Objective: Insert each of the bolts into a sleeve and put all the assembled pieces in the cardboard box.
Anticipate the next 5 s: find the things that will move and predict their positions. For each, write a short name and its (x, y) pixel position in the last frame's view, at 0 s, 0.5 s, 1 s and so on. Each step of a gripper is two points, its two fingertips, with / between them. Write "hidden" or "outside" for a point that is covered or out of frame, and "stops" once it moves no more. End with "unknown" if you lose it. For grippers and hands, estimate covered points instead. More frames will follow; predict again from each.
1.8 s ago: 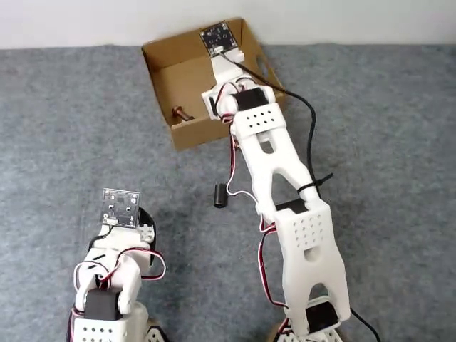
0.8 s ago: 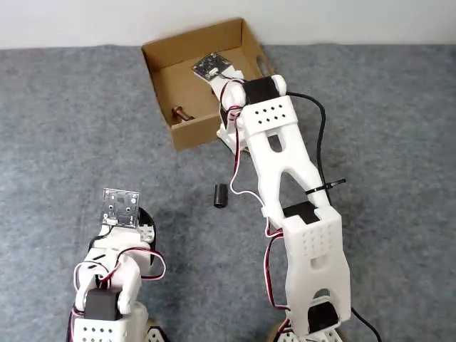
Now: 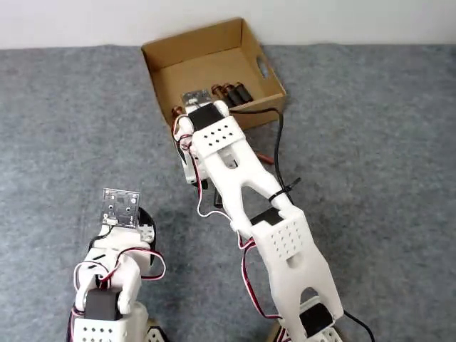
copper bolt: (252, 152) hidden hidden (252, 152) (252, 152) (252, 152) (252, 152) (252, 152) (251, 154) (248, 160) (248, 162)
left gripper: (133, 218)/(140, 217) (133, 218)/(141, 217) (134, 218)/(141, 217) (130, 204)/(137, 203) (142, 178)/(151, 177) (180, 153)/(192, 153) (214, 142)/(228, 142) (234, 142)/(250, 145) (241, 146)/(258, 151) (235, 153)/(250, 159) (238, 145)/(255, 152)
right gripper: (204, 188)/(227, 184) (214, 181)/(232, 178) (223, 174)/(237, 172) (269, 188)/(282, 188) (327, 216)/(339, 223) (345, 239)/(356, 249) (342, 248)/(353, 258) (339, 250)/(349, 260) stops

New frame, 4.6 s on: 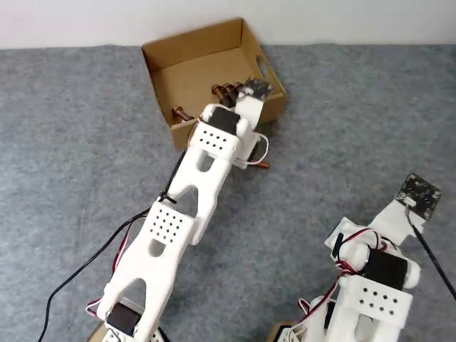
copper bolt: (248, 162) (248, 162) (248, 173) (250, 193) (250, 195) (249, 195) (250, 196) (242, 196) (219, 192) (196, 187) (183, 189)
left gripper: (234, 154)/(248, 160) (237, 148)/(255, 154) (236, 157)/(253, 165) (237, 160)/(251, 171) (238, 168)/(250, 182) (234, 182)/(246, 199) (235, 193)/(243, 207) (231, 198)/(236, 204) (213, 199)/(220, 199) (195, 200)/(204, 193) (186, 200)/(194, 191)

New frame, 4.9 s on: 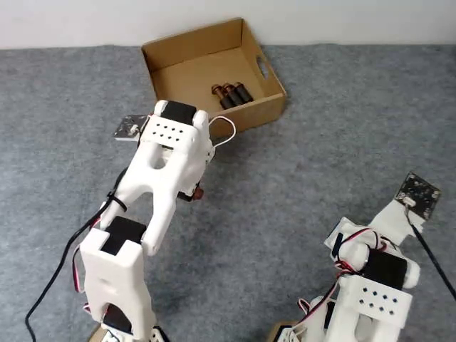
black sleeve: hidden hidden hidden hidden hidden hidden hidden hidden (318, 217) (305, 218) (291, 216)
copper bolt: (182, 185) (186, 206) (186, 206) (186, 206) (186, 206) (186, 206) (187, 205) (190, 204) (193, 202) (195, 194) (194, 185)
left gripper: (186, 198)/(194, 188) (188, 209)/(196, 203) (183, 199)/(204, 192) (179, 189)/(188, 199) (181, 189)/(181, 208) (190, 200)/(187, 215) (195, 203)/(193, 214) (195, 199)/(197, 211) (196, 196)/(201, 207) (194, 188)/(203, 196) (188, 179)/(203, 183)
right gripper: (336, 251)/(347, 261) (336, 251)/(347, 261) (336, 251)/(347, 261) (336, 251)/(347, 261) (336, 251)/(347, 260) (335, 252)/(346, 260) (331, 246)/(343, 254) (320, 233)/(336, 240) (310, 220)/(329, 226) (293, 217)/(313, 221) (279, 216)/(300, 216)

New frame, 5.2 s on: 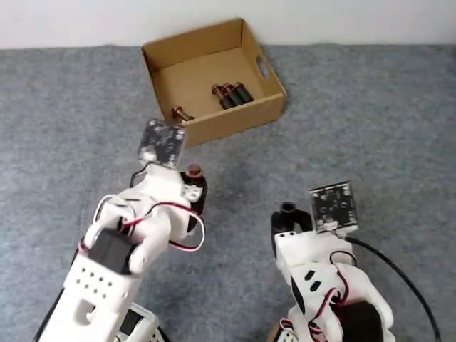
black sleeve: (287, 214) (260, 215) (233, 216) (218, 217) (219, 217) (219, 215) (219, 214) (217, 214) (238, 204) (274, 185) (272, 126)
copper bolt: (193, 182) (196, 185) (200, 188) (199, 192) (193, 197) (197, 199) (206, 204) (214, 210) (238, 201) (275, 181) (273, 122)
left gripper: (185, 177)/(202, 179) (183, 178)/(202, 180) (182, 180)/(203, 180) (178, 183)/(201, 183) (172, 187)/(195, 187) (177, 188)/(199, 189) (188, 194)/(208, 196) (196, 197)/(226, 211) (182, 200)/(208, 213) (155, 204)/(163, 204) (149, 215)/(156, 214)
right gripper: (276, 214)/(296, 213) (249, 218)/(269, 211) (222, 221)/(242, 209) (206, 222)/(225, 208) (206, 221)/(222, 207) (206, 219)/(221, 205) (206, 219)/(220, 202) (206, 219)/(219, 200) (228, 204)/(244, 191) (264, 180)/(286, 176) (262, 122)/(283, 120)

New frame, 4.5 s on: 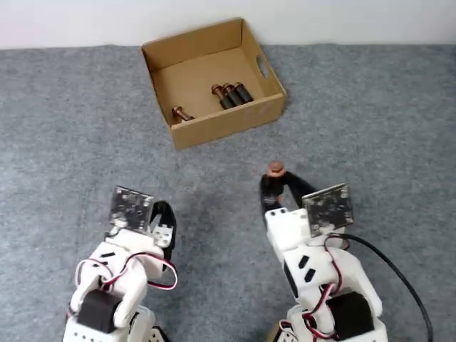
black sleeve: (274, 185) (272, 126) (271, 67) (255, 64) (235, 76) hidden (188, 112) stops
copper bolt: (275, 181) (273, 122) (272, 62) (255, 61) (234, 73) hidden (186, 111) stops
left gripper: (155, 204)/(163, 204) (149, 215)/(156, 214) (142, 225)/(150, 224) stops
right gripper: (264, 180)/(286, 176) (262, 122)/(283, 120) (259, 64)/(281, 64) (244, 64)/(264, 62) (226, 79)/(242, 74) (215, 89)/(236, 83) (216, 93)/(237, 86) (224, 94)/(247, 89) (245, 107)/(269, 104) (285, 135)/(310, 135) (324, 203)/(346, 207)

